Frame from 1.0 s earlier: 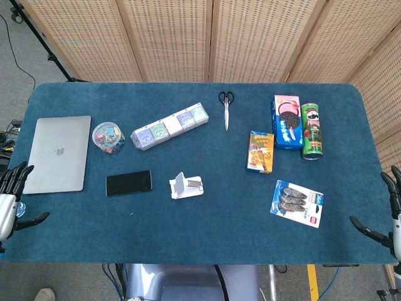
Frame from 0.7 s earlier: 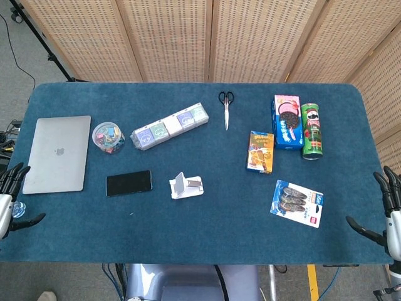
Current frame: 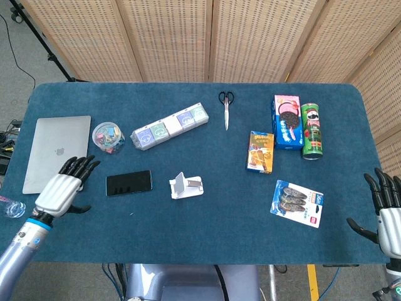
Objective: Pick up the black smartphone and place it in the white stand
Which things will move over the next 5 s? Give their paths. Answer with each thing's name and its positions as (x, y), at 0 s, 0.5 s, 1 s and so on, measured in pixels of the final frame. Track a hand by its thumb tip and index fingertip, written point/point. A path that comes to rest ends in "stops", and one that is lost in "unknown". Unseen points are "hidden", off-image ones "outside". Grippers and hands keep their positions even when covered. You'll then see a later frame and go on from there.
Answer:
black smartphone: (128, 183) (128, 183) (128, 183) (128, 183) (129, 183) (133, 180) (143, 172) (156, 168) (170, 170) (180, 173) (183, 173)
left robot hand: (91, 206)/(100, 161) (126, 204)/(138, 162) (132, 197)/(140, 157) (134, 198)/(141, 160) (135, 198)/(140, 166) (137, 195)/(141, 166) (147, 186)/(148, 157) (163, 183)/(161, 153) (176, 185)/(173, 156) (186, 188)/(182, 158) (189, 188)/(186, 160)

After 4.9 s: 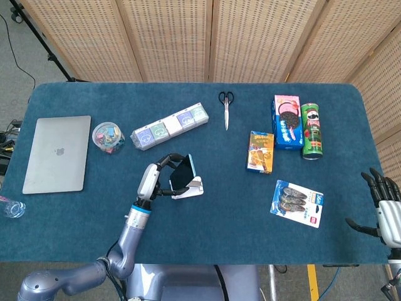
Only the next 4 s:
left robot hand: (189, 188)/(185, 159) (190, 189)/(187, 161) (191, 191)/(188, 162) (191, 191)/(186, 155) (191, 193)/(182, 150) (189, 191)/(179, 148) (181, 190)/(170, 145) (150, 184)/(141, 136) (132, 180)/(123, 130)

